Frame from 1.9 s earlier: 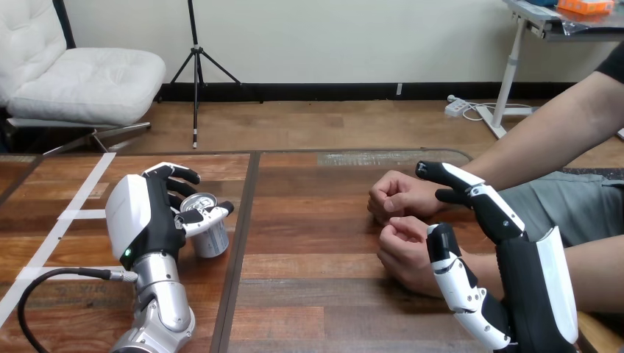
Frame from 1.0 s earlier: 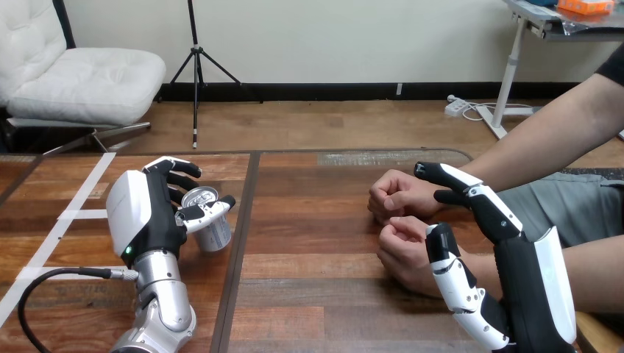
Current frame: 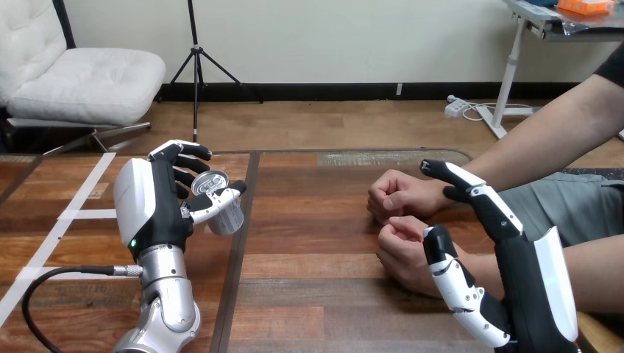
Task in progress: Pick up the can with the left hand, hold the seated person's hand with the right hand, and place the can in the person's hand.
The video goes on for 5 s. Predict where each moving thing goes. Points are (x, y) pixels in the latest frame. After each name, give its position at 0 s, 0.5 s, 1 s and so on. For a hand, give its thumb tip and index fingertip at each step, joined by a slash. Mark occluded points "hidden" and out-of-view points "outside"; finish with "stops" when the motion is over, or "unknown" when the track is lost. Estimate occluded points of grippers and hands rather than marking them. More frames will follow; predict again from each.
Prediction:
silver drink can: (218, 203) (222, 201) (227, 202) (231, 203) stops
left robot hand: (243, 185)/(210, 155) (247, 184)/(214, 153) (251, 185)/(217, 154) (255, 187)/(221, 155) stops
right robot hand: (434, 230)/(422, 167) (413, 259)/(429, 167) (431, 289)/(442, 187) (460, 318)/(456, 211) (483, 335)/(468, 227) (497, 329)/(473, 228) (508, 321)/(475, 229) (513, 318)/(482, 233) (506, 318)/(479, 240) (495, 321)/(472, 249) (492, 320)/(473, 248)

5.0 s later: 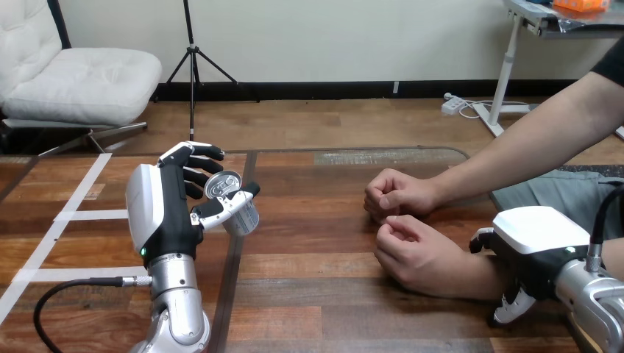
right robot hand: (492, 320)/(473, 248) (490, 315)/(469, 247) (487, 315)/(470, 247) (486, 312)/(469, 248) (485, 308)/(468, 247) (486, 305)/(469, 247) (486, 305)/(470, 247) (486, 304)/(472, 246) (486, 300)/(476, 243) (486, 295)/(481, 240) (484, 294)/(482, 238)

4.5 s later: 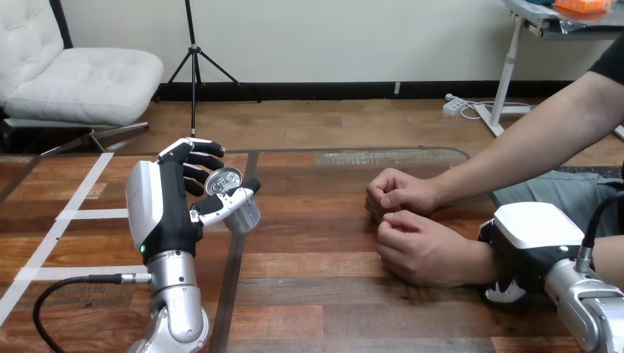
silver drink can: (232, 200) (232, 200) (231, 200) (232, 200) (234, 200) (236, 200) (244, 200) (259, 200) (275, 200) (290, 199) (307, 198)
left robot hand: (257, 183)/(223, 152) (257, 183)/(223, 152) (257, 183)/(222, 151) (257, 182)/(222, 151) (259, 183)/(224, 152) (261, 184)/(227, 152) (268, 185)/(235, 152) (284, 185)/(251, 151) (299, 186)/(267, 151) (316, 187)/(285, 150) (335, 188)/(305, 148)
right robot hand: (486, 295)/(481, 240) (484, 294)/(482, 238) (483, 292)/(483, 236) (482, 290)/(484, 234) (479, 289)/(481, 231) (476, 288)/(478, 229) (469, 283)/(472, 223) (458, 275)/(460, 211) (447, 266)/(448, 199) (437, 263)/(437, 193) (429, 266)/(426, 197)
human hand (nearer) on the left: (385, 216)/(383, 229) (386, 216)/(384, 229) (387, 216)/(385, 228) (387, 216)/(385, 229) (381, 220)/(378, 231) (376, 223)/(371, 234) (367, 219)/(356, 235) (354, 204)/(329, 234) (340, 189)/(303, 233) (332, 178)/(283, 235) (332, 172)/(274, 239)

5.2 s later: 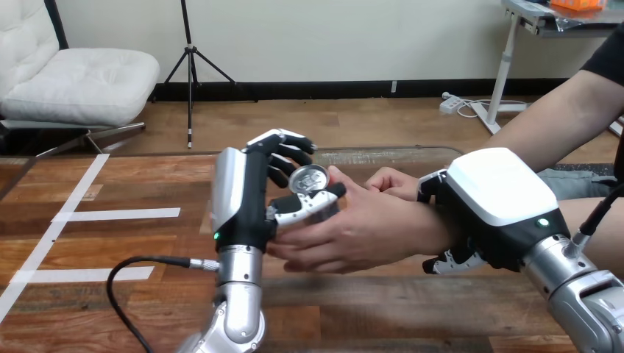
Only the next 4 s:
silver drink can: (314, 198) (321, 198) (325, 198) stops
left robot hand: (343, 188)/(313, 147) (351, 189)/(322, 148) (357, 189)/(328, 148) (359, 187)/(330, 147) (361, 185)/(332, 143) (364, 183)/(335, 141) (364, 185)/(335, 143) (369, 186)/(343, 136) (373, 187)/(349, 130)
human hand (nearer) on the left: (331, 170)/(270, 241) (338, 169)/(283, 213) (343, 170)/(292, 195) (345, 167)/(295, 192) (347, 163)/(300, 187) stops

